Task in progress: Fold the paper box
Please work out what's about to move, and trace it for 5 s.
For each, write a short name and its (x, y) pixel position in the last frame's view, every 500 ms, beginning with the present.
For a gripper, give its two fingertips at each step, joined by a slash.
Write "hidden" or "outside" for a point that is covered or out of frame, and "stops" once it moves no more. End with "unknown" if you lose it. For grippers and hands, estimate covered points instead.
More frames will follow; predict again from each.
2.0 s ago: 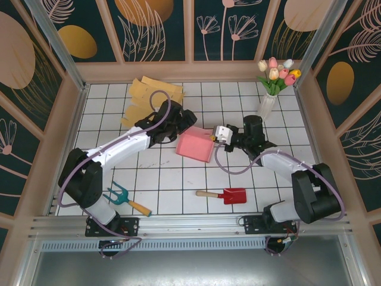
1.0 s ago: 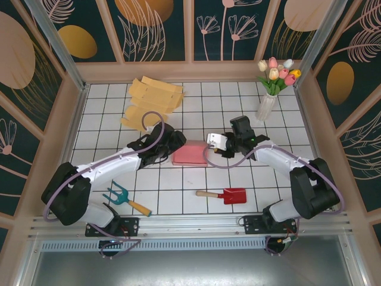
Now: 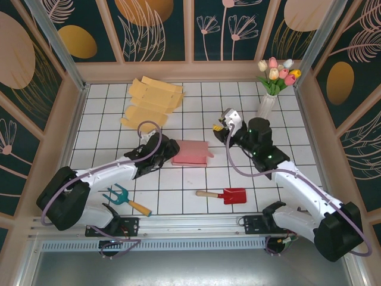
robot's left gripper: (165, 152)/(175, 146) (161, 158)/(171, 152) (160, 159)/(170, 153) (158, 158)/(169, 153) (159, 155)/(171, 150) (151, 156)/(167, 144) (164, 162)/(179, 150) (167, 163)/(183, 151) (172, 166)/(187, 156) (173, 167)/(188, 155) (172, 162)/(188, 152)
robot's right gripper: (214, 126)/(220, 120) (209, 146)/(216, 145) (203, 153)/(211, 152) (203, 152)/(211, 151) (202, 154)/(209, 154) stops

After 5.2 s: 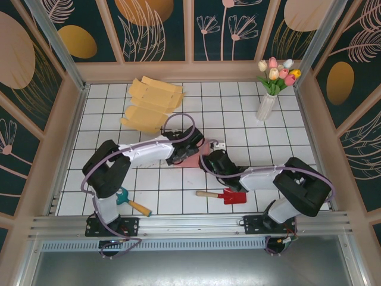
robot's left gripper: (173, 157)/(190, 149) (167, 151)/(186, 143) (170, 156)/(188, 147) (172, 159)/(190, 149) (173, 160)/(190, 151) stops

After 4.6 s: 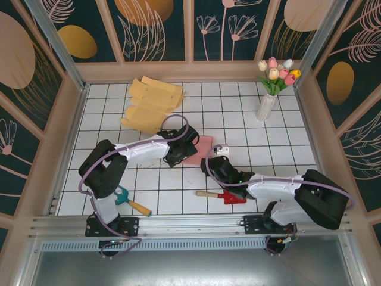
robot's right gripper: (204, 159)/(213, 159) (207, 159)/(216, 159) (205, 161)/(213, 161) (205, 162)/(212, 162) (205, 163)/(212, 163) (206, 163)/(212, 163) (208, 163)/(213, 163) (210, 164)/(216, 164) (213, 159)/(221, 159) (210, 157)/(218, 157) (207, 157)/(214, 157)

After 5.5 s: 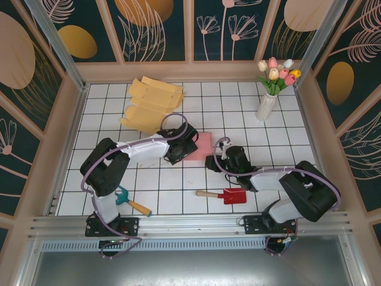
pink paper box: (195, 147) (195, 146) (195, 145) (195, 144) (195, 142) (193, 141) (191, 140) (191, 139) (193, 142) (196, 145) (197, 147)
robot's left gripper: (177, 158)/(190, 149) (177, 157)/(190, 148) (178, 156)/(191, 147) (179, 155)/(192, 146) (179, 154)/(192, 144) (179, 153)/(191, 143) (178, 152)/(191, 142) (178, 151)/(191, 142) (174, 148)/(189, 145) (178, 148)/(194, 150) (181, 119)/(199, 122)
robot's right gripper: (207, 158)/(213, 158) (208, 158)/(213, 157) (209, 157)/(214, 156) (210, 155)/(215, 154) (211, 149)/(217, 149) (208, 143)/(214, 143) (200, 142)/(206, 143) (205, 153)/(212, 153) (215, 149)/(222, 149) (218, 155)/(225, 155) (221, 157)/(222, 157)

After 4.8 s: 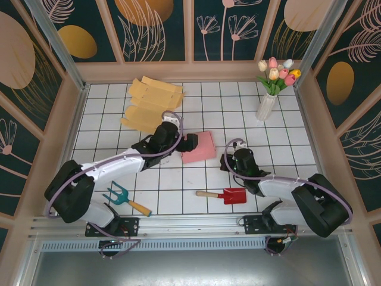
pink paper box: (197, 147) (197, 148) (195, 151) (191, 155) (196, 156) (199, 157) (199, 156) (199, 153) (198, 146) (197, 145) (200, 150)
robot's left gripper: (177, 135)/(195, 137) (187, 124)/(202, 126) (196, 135)/(208, 135) (198, 134)/(208, 134) (198, 134)/(209, 133) (184, 137)/(197, 134) (180, 151)/(192, 149) (185, 151)/(196, 149) (182, 141)/(194, 137) (178, 140)/(190, 136) (183, 145)/(195, 141)
robot's right gripper: (223, 156)/(223, 156) (219, 159)/(220, 159) (216, 155)/(216, 155) (211, 153)/(211, 153) (213, 152)/(214, 152) (220, 146)/(221, 146) (211, 166)/(211, 166) (204, 166)/(205, 166) (201, 158)/(201, 158) (200, 158)/(200, 158) (205, 162)/(206, 162)

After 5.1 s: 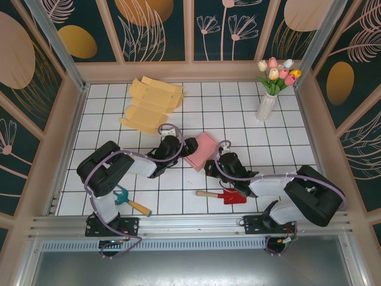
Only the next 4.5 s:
pink paper box: (201, 151) (202, 151) (201, 151) (201, 149) (198, 148) (198, 147) (200, 146) (207, 138) (224, 118) (230, 113)
robot's left gripper: (183, 146)/(195, 141) (183, 146)/(195, 142) (184, 146)/(195, 142) (181, 144)/(193, 139) (166, 133)/(180, 128) (176, 155)/(188, 150) (182, 156)/(193, 151) (190, 146)/(202, 142) (210, 115)/(223, 114) (213, 106)/(226, 105)
robot's right gripper: (206, 164)/(206, 164) (203, 171)/(204, 171) (198, 169)/(198, 169) (196, 167)/(196, 167) (201, 157)/(210, 157) (212, 135)/(223, 134) (209, 137)/(218, 136) (213, 131)/(221, 131) (235, 114)/(244, 116) (237, 116)/(246, 118)

